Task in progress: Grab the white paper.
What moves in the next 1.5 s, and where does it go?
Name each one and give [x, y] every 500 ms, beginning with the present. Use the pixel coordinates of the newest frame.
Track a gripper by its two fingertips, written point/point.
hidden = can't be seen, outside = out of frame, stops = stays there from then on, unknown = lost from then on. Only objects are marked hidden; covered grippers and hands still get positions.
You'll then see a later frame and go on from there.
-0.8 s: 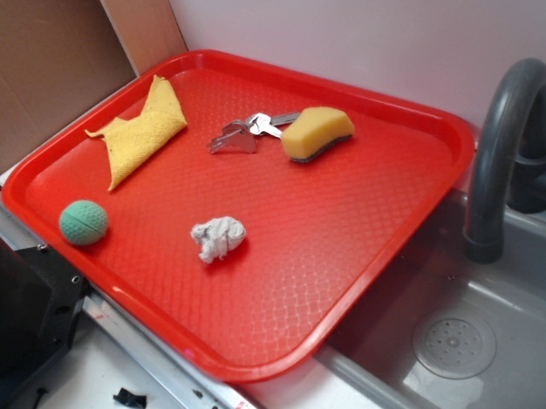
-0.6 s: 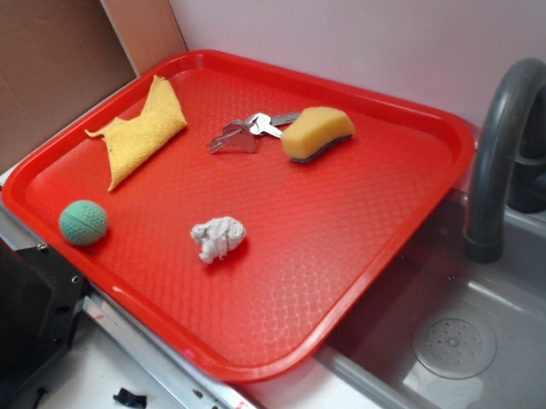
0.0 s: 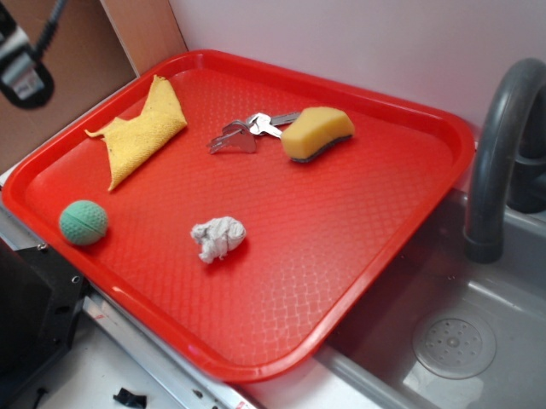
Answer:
robot's right gripper: [10, 38]/[38, 70] [154, 124]/[158, 175] [232, 209]/[232, 263] [237, 236]/[237, 277]

